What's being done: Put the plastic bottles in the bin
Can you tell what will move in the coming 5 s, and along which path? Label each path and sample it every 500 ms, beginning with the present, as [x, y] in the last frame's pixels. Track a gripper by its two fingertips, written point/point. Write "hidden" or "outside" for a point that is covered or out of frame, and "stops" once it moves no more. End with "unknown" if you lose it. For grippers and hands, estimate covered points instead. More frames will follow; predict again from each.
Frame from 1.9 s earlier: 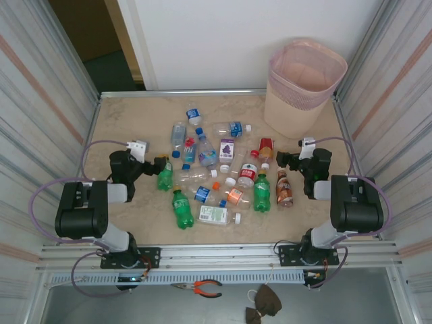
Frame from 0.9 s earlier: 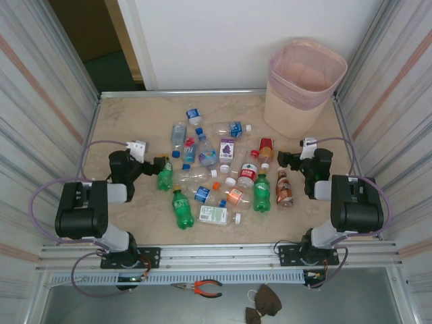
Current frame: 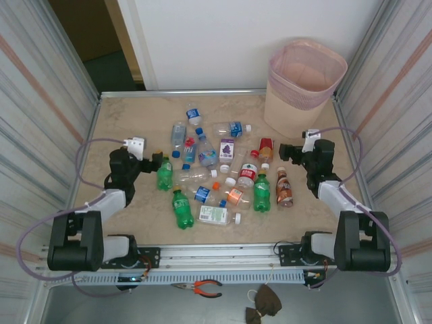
red and gold label bottle with white cap: [266, 152] [266, 152] [266, 152] [266, 152] [266, 151] [268, 147] [272, 134] [292, 96] [308, 66] [299, 70] [290, 74]
robot's left gripper: [136, 147]/[159, 151] [129, 144]/[152, 145] [132, 150]/[154, 152] [129, 151]/[150, 152] [118, 149]/[136, 145] stops
robot's right gripper: [284, 144]/[306, 144] [275, 144]/[298, 146] [263, 151]/[286, 154] [255, 144]/[274, 146] [258, 146]/[274, 147] [262, 146]/[274, 147] [266, 131]/[279, 133] [290, 80]/[303, 84] [313, 40]/[324, 48] [295, 47]/[302, 54] [282, 62]/[289, 67]

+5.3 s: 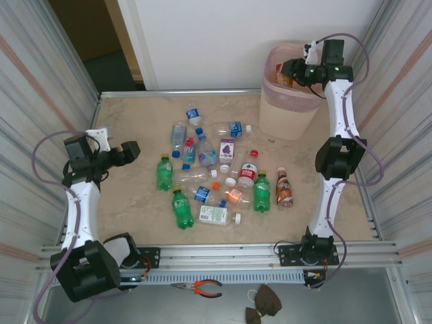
pink lined bin: [295, 90] [288, 100] [287, 104] [289, 105] [294, 109] [295, 109] [295, 109] [295, 109] [295, 109] [299, 107] [299, 107]
red and gold label bottle with white cap: [284, 76] [284, 90] [291, 97] [311, 98] [316, 101] [294, 98] [285, 108] hidden hidden hidden hidden
robot's left gripper: [121, 148]/[138, 145] [122, 148]/[139, 145] [122, 148]/[139, 145] [122, 148]/[139, 145] [122, 149]/[139, 145] [122, 149]/[139, 145] [123, 149]/[139, 145] [123, 149]/[139, 145] [126, 150]/[141, 146] [135, 154]/[151, 152] [148, 159]/[164, 158]
robot's right gripper: [280, 71]/[286, 75] [278, 85]/[285, 88] [286, 87]/[296, 90] [305, 91]/[316, 92] [313, 95]/[325, 96] [286, 85]/[297, 87] [265, 102]/[274, 103] [260, 124]/[270, 126] [261, 123]/[275, 125] [274, 101]/[290, 105] [281, 90]/[299, 95]

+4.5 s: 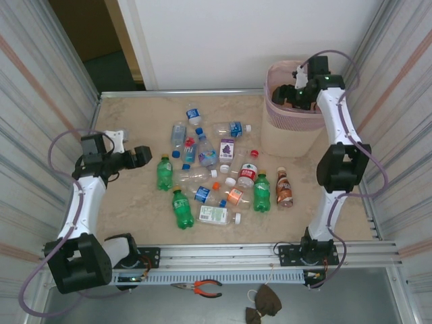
small green bottle with yellow cap: [165, 173] [165, 173] [165, 173] [165, 173] [163, 172] [161, 153] [176, 137] [191, 124] [205, 124] [211, 125] [220, 114]
robot's left gripper: [135, 154]/[151, 152] [148, 159]/[164, 158] [153, 172]/[169, 172] [156, 184]/[172, 182] [157, 183]/[170, 182] [155, 168]/[168, 168] [169, 140]/[179, 144] [195, 131]/[201, 142] [210, 127]/[215, 143] [214, 127]/[218, 145] [213, 126]/[218, 146]
robot's right gripper: [274, 101]/[290, 106] [281, 90]/[299, 95] [285, 95]/[305, 100] [285, 99]/[304, 104] [285, 99]/[304, 104] [270, 105]/[288, 108] [244, 114]/[258, 107] [223, 126]/[231, 107] [208, 135]/[211, 111] [202, 135]/[205, 117] [202, 134]/[205, 116]

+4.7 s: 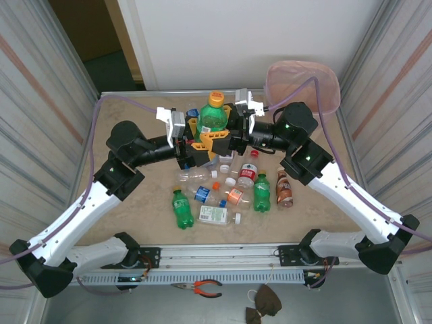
small green bottle with yellow cap: [211, 126] [226, 106] [257, 76] [295, 63] [302, 82] [294, 104] [292, 110] hidden hidden hidden hidden
robot's left gripper: [214, 128]/[218, 145] [207, 124]/[214, 145] [195, 128]/[205, 146] [188, 136]/[202, 149] [180, 144]/[194, 150] [177, 151]/[194, 155] [175, 159]/[192, 158] [175, 166]/[193, 165] [176, 177]/[194, 175] [173, 195]/[192, 193] [171, 214]/[191, 210]
robot's right gripper: [202, 135]/[205, 117] [205, 129]/[210, 112] [246, 77]/[259, 67] [291, 62]/[306, 62] [292, 92]/[306, 93] [287, 117]/[300, 117] [285, 125]/[298, 125] [283, 122]/[301, 122] [291, 101]/[311, 102] [293, 87]/[315, 87] [297, 79]/[323, 80]

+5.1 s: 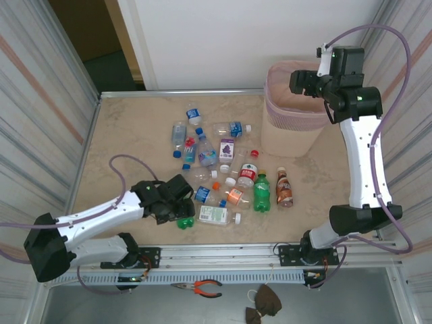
larger green bottle with yellow cap: [182, 209] [181, 209] [180, 209] [180, 206] [180, 202] [190, 178] [218, 149] [240, 139] [249, 138] stops
robot's left gripper: [171, 217]/[190, 213] [173, 222]/[191, 217] [174, 226]/[191, 220] [176, 225]/[191, 220] [174, 222]/[188, 218] [184, 194]/[197, 194] [217, 160]/[226, 170] [248, 143]/[251, 160] [254, 144]/[254, 163] [255, 146]/[255, 165] [254, 143]/[254, 166]
robot's right gripper: [297, 79]/[322, 79] [292, 78]/[318, 79] [291, 81]/[317, 81] [292, 80]/[317, 80] [292, 80]/[318, 80] [287, 88]/[312, 87] [269, 112]/[286, 99] [264, 144]/[271, 111] [248, 154]/[250, 124] [245, 150]/[248, 130] [245, 151]/[247, 132]

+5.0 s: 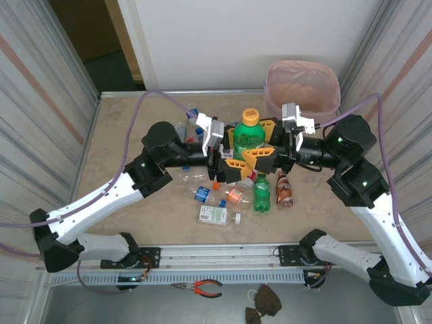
larger green bottle with yellow cap: [248, 141] [252, 129] [276, 72] [283, 85] [290, 98] [291, 103] [292, 108] hidden hidden hidden hidden
robot's left gripper: [253, 142]/[253, 166] [241, 143]/[243, 168] [226, 145]/[231, 169] [219, 146]/[226, 168] [218, 147]/[226, 167] [217, 149]/[226, 168] [215, 149]/[225, 166] [210, 152]/[224, 166] [205, 156]/[219, 167] [205, 166]/[214, 180] [213, 181]/[212, 201]
robot's right gripper: [245, 151]/[247, 132] [247, 137]/[254, 118] [268, 75]/[281, 68] [290, 70]/[303, 69] [285, 103]/[297, 103] [282, 120]/[293, 120] [280, 124]/[293, 125] [281, 118]/[298, 119] [288, 103]/[307, 104] [298, 88]/[320, 89] [306, 95]/[331, 96]

